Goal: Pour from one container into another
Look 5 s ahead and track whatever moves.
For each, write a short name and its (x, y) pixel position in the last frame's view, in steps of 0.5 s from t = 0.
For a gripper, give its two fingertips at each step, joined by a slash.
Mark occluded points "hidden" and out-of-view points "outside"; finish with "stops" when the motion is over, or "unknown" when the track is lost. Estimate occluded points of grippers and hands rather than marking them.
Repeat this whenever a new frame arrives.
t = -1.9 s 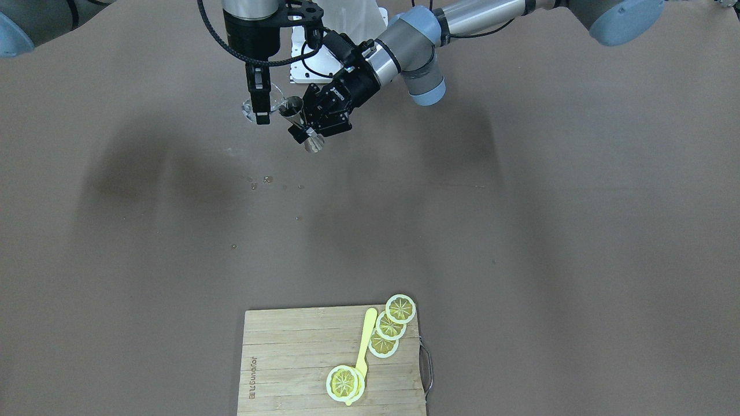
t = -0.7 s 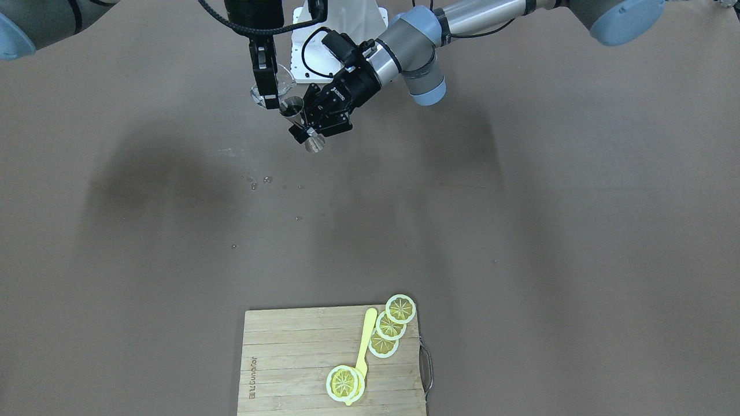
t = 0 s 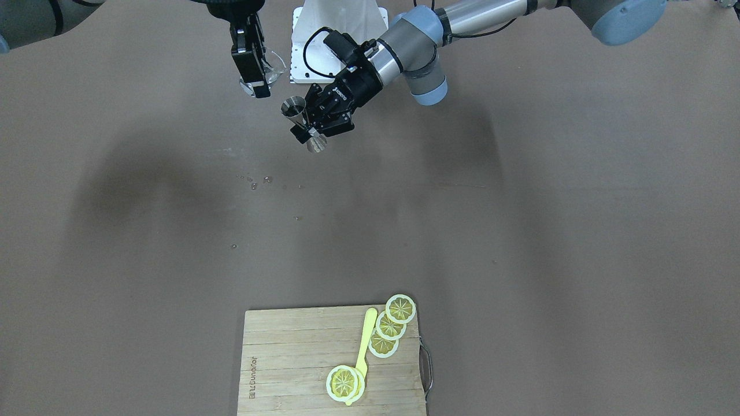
clear glass measuring cup: (261, 74) (235, 82) (208, 89) (181, 97) (145, 113) (114, 136) (87, 163) (60, 190) (56, 205) (70, 213) (83, 221)
steel double-ended jigger: (304, 124) (325, 130) (347, 137) (368, 143) (405, 143) (434, 148) (457, 157) (480, 165) (503, 172) (526, 177) (548, 182)
robot's left gripper: (298, 141)/(294, 136) (312, 144)/(307, 139) (326, 152)/(321, 147) (364, 163)/(357, 158) (405, 164)/(397, 159) (436, 173)/(427, 168) (455, 177)/(446, 172) (472, 188)/(462, 183) (505, 195)/(494, 191) (542, 191)/(531, 190) (559, 198)/(549, 198)
robot's right gripper: (264, 79)/(264, 96) (242, 84)/(239, 102) (217, 95)/(210, 113) (196, 102)/(183, 120) (168, 113)/(151, 132) (129, 146)/(111, 167) (92, 174)/(75, 196) (76, 194)/(60, 215) (67, 207)/(52, 227) (77, 219)/(64, 240) (98, 220)/(88, 242)

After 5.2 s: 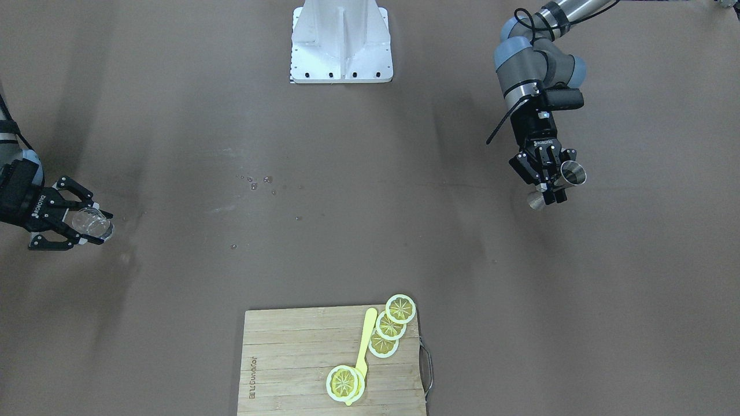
clear glass measuring cup: (89, 224) (112, 229) (135, 233) (156, 237) (167, 237) (168, 238) (169, 240) stops
steel double-ended jigger: (558, 184) (554, 190) (550, 197) (546, 204) (543, 208) (541, 211) (538, 213) (533, 216) (529, 215) stops
robot's left gripper: (562, 203)/(553, 204) (569, 208)/(561, 210) (566, 209)/(557, 212) (550, 221)/(541, 224) (550, 223)/(542, 227) (551, 224)/(543, 227) (543, 228)/(535, 231) (540, 230)/(532, 233) (537, 230)/(529, 233) (534, 228)/(525, 231) (532, 227)/(523, 230)
robot's right gripper: (111, 219)/(103, 240) (133, 222)/(126, 244) (154, 228)/(147, 249) (171, 231)/(165, 252) (179, 229)/(173, 249) (183, 231)/(177, 251) (183, 231)/(176, 254) (182, 227)/(172, 257) (181, 226)/(171, 257) (176, 229)/(164, 261) (174, 231)/(161, 264)

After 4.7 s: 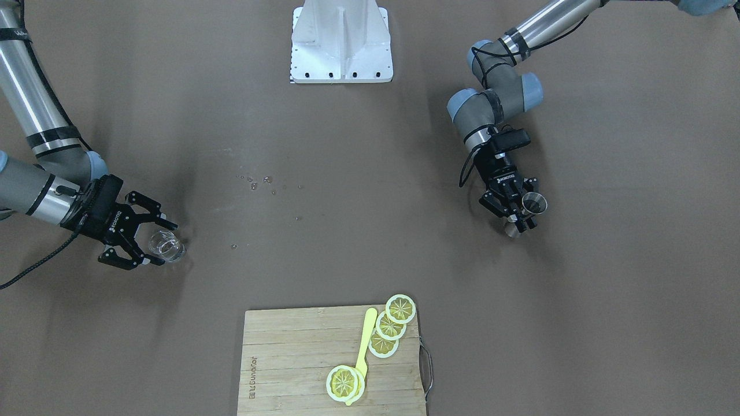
robot's left gripper: (533, 228)/(525, 231) (533, 226)/(521, 230) (536, 223)/(515, 231) (540, 214)/(504, 227) (532, 200)/(495, 210) (545, 173)/(506, 182) (548, 152)/(506, 159) (541, 143)/(495, 151) (554, 172)/(501, 175) (571, 225)/(516, 219) (623, 249)/(573, 245)
robot's right gripper: (175, 230)/(163, 262) (172, 232)/(158, 265) (158, 233)/(138, 274) (150, 233)/(126, 277) (139, 244)/(110, 289) (122, 262)/(87, 306) (92, 272)/(51, 311) (54, 275)/(9, 303) (22, 276)/outside outside outside

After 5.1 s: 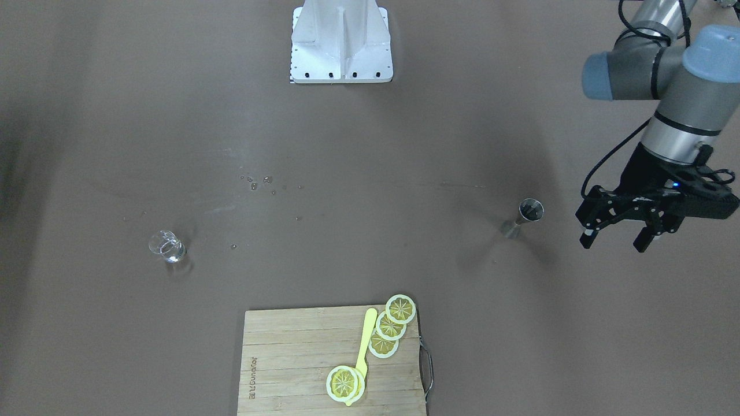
robot's left gripper: (634, 250)/(585, 246) (712, 230)/(674, 239) outside/(724, 223) outside outside outside stops

